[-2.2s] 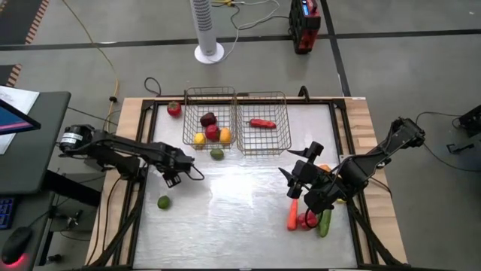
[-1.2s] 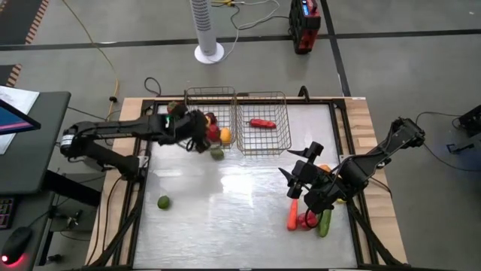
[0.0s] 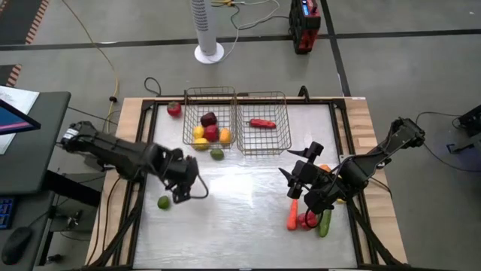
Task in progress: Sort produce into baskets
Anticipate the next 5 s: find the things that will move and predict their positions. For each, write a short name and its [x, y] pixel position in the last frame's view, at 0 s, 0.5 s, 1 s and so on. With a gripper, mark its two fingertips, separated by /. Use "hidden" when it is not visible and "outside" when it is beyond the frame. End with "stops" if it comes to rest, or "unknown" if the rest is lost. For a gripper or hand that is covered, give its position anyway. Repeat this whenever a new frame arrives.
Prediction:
green lime: [164, 202] hidden hidden hidden hidden hidden hidden [203, 132] hidden [214, 144] [215, 144]
robot's left gripper: [188, 174]/[190, 187] [169, 184]/[175, 196] [158, 190]/[165, 200] [158, 197]/[165, 206] [163, 199]/[167, 206] [181, 189]/[185, 196] [201, 143]/[206, 151] [201, 121]/[209, 130] [211, 132]/[218, 146] [218, 157]/[226, 170] [215, 162]/[225, 172]

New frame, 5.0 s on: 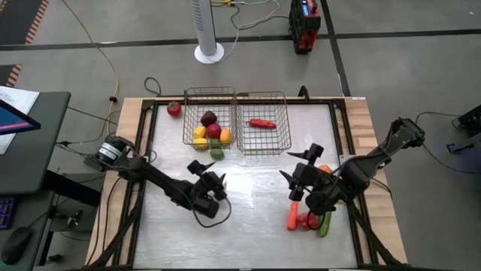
green avocado: [217, 154] [217, 154] [220, 156] [222, 160] [222, 163] [221, 162] [220, 161] [211, 134] [211, 138] [211, 142] [211, 142]
robot's left gripper: [215, 162]/[225, 172] [212, 160]/[221, 169] [212, 153]/[225, 162] [211, 153]/[225, 162] [221, 158]/[235, 167] [223, 162]/[232, 169] [223, 157]/[233, 165] [209, 122]/[219, 130] [191, 113]/[205, 125] [171, 100]/[184, 106] [164, 97]/[176, 100]

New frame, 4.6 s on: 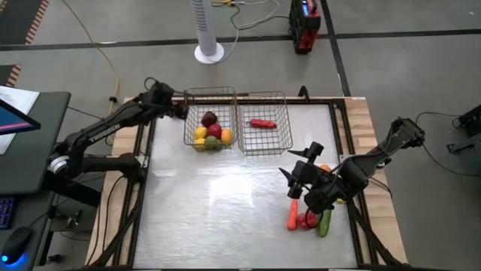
orange carrot: [292, 214] [292, 214] [292, 214] [292, 214] [292, 214] [292, 214] hidden hidden [286, 199] [281, 173] [276, 146]
robot's left gripper: [169, 100]/[181, 104] [165, 97]/[177, 100] [166, 96]/[177, 99] [177, 92]/[186, 99] [207, 119]/[212, 132] [224, 152]/[227, 168] [224, 161]/[227, 177] [224, 171]/[224, 189] [210, 176]/[210, 194] [208, 180]/[207, 198] [204, 163]/[208, 181]
robot's right gripper: [279, 168]/[288, 150] [279, 167]/[288, 149] [279, 164]/[288, 146] [276, 160]/[285, 143] [273, 170]/[279, 152] [288, 211]/[288, 194] [295, 228]/[289, 212] [295, 221]/[288, 206] [284, 217]/[278, 205] [287, 200]/[284, 193] [270, 153]/[269, 145]

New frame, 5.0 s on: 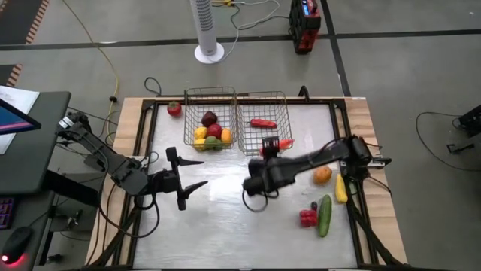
orange carrot: [276, 146] [273, 143] [271, 141] [268, 138] [269, 138] [269, 138] [269, 138] [269, 138] [269, 138] hidden [262, 129]
orange-brown potato: [322, 175] [322, 175] [322, 175] [322, 175] [325, 176] [327, 176] hidden hidden hidden hidden [268, 144]
robot's right gripper: [270, 153]/[269, 145] [269, 137]/[270, 123] [281, 164]/[283, 148] [309, 171]/[316, 157] [318, 183]/[322, 165] [323, 183]/[324, 168] [314, 175]/[316, 160] [280, 149]/[285, 134] [265, 138]/[272, 123] [264, 136]/[274, 118] [274, 166]/[281, 146]

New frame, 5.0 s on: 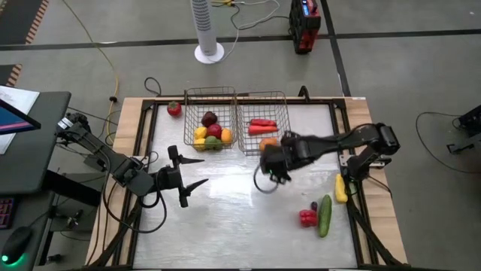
orange-brown potato: [268, 144] [263, 143] [263, 143] [263, 143] [263, 143] [263, 143] [258, 146] stops
red bell pepper: [308, 218] hidden hidden hidden [283, 181] [271, 138] [272, 137] [274, 143] stops
robot's right gripper: [274, 166]/[281, 146] [291, 216]/[296, 195] [302, 224]/[305, 204] [305, 222]/[307, 207] [272, 190]/[278, 174] [263, 139]/[271, 125] [270, 147]/[278, 129] [297, 195]/[304, 178] [306, 210]/[312, 198] [313, 210]/[316, 203] [314, 208]/[317, 204]

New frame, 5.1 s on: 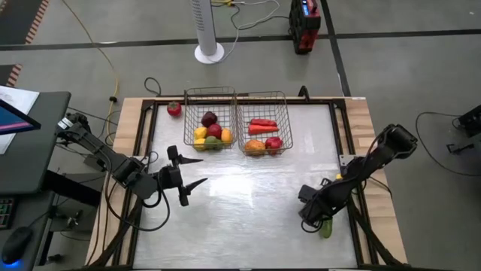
robot's right gripper: [314, 207]/[316, 203] [304, 190]/[305, 189] [317, 195]/[322, 183] [323, 195]/[327, 181] [321, 189]/[323, 181] [318, 174]/[319, 171] [280, 139]/[282, 135] [275, 147]/[281, 133] [292, 190]/[298, 175] [307, 213]/[312, 199] [308, 214]/[311, 203]

